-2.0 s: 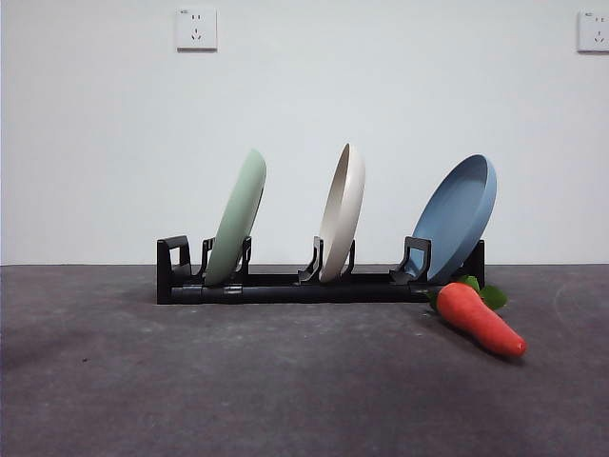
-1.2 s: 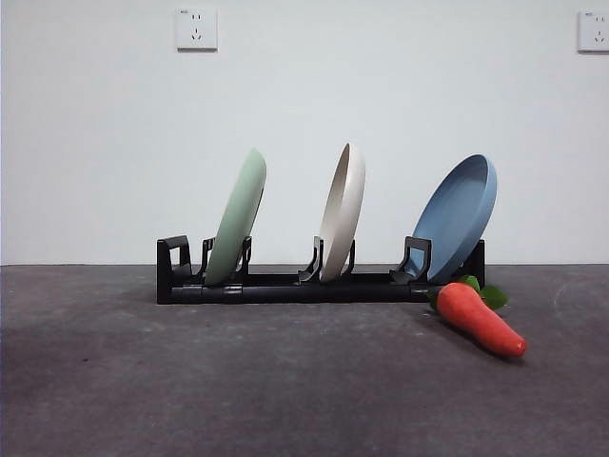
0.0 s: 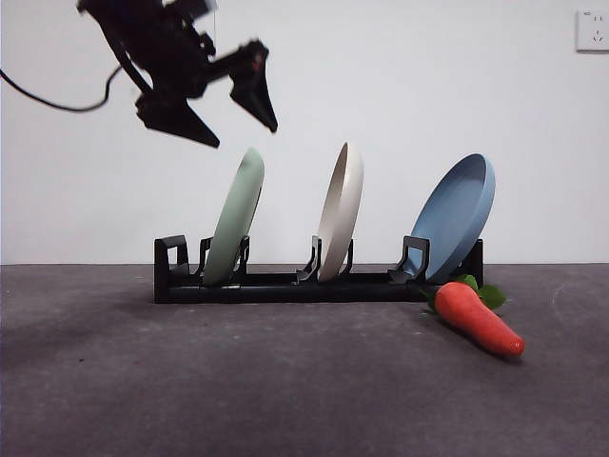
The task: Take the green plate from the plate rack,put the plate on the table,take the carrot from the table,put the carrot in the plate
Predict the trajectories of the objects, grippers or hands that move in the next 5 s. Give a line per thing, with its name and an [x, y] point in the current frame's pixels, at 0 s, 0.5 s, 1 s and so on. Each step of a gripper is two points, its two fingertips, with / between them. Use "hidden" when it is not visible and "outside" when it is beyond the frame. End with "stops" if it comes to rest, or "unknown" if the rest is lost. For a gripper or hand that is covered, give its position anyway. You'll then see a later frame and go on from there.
green plate: [236, 217] [236, 217] [239, 210] [243, 159] [236, 101] [241, 242] [262, 327] [262, 332] stops
left gripper: [218, 146]/[275, 131] [238, 181]/[283, 177] [259, 176]/[268, 179] [265, 119]/[272, 124] [267, 59]/[273, 67] [264, 239]/[267, 252] [268, 325]/[270, 369] [303, 156]/[340, 170] outside outside outside
right gripper: outside outside outside outside outside outside outside [524, 98]/[607, 129] [437, 235]/[522, 257] [422, 309]/[495, 313] [441, 308]/[479, 300]

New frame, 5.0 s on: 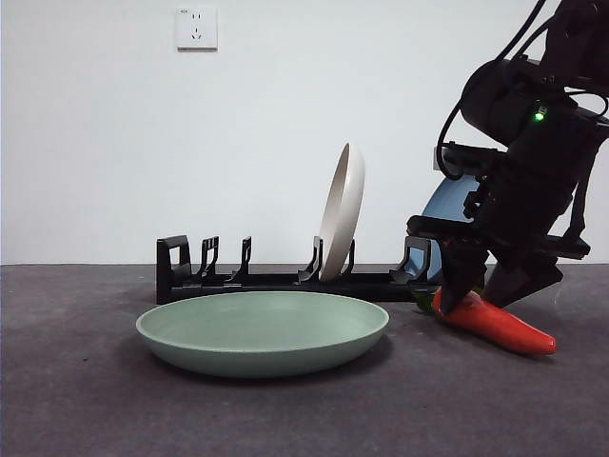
orange carrot with green leaves: [487, 321] [408, 212] [283, 264] [282, 312] [230, 309] [259, 310] [266, 310] stops
right gripper: [444, 313]/[481, 305] [367, 196]/[411, 196] [250, 248]/[292, 251] [250, 305]/[293, 303] [227, 192]/[319, 226] outside outside outside outside outside outside

